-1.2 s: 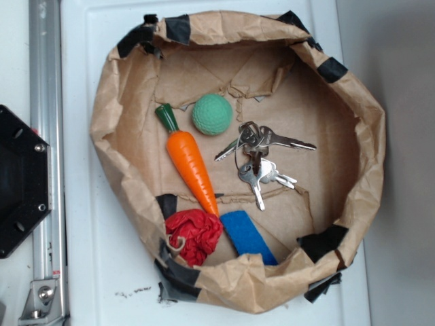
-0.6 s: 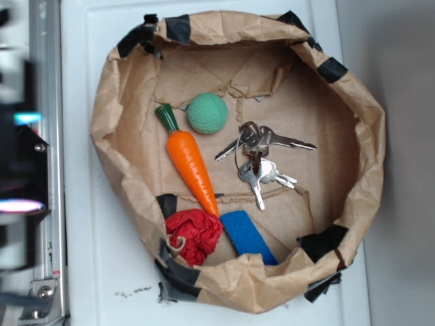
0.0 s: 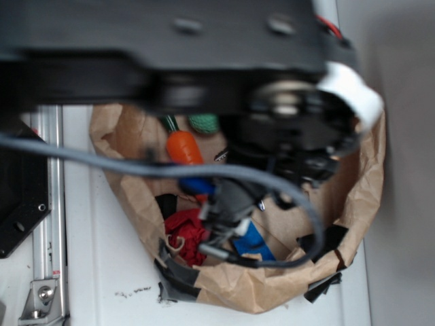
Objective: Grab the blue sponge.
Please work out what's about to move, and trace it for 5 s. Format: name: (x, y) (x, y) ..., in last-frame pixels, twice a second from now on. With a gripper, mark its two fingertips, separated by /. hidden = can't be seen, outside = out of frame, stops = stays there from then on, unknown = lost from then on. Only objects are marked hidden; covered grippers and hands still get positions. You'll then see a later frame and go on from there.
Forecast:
blue sponge: (249, 240) (250, 242) (254, 249) (254, 252) hidden hidden (282, 227) hidden hidden hidden hidden
crumpled red paper: (193, 236) (194, 236) (194, 237) (188, 227) hidden hidden (189, 218) (190, 218) hidden hidden (188, 221)
black robot gripper: (262, 132)/(251, 187) (267, 164)/(246, 210) (255, 187)/(234, 228) (240, 194)/(219, 233) (257, 202)/(236, 241) (287, 194)/(268, 234) (284, 173)/(267, 214) (278, 188)/(258, 229) (289, 214)/(268, 241) (262, 188)/(250, 217) (235, 163)/(231, 194)

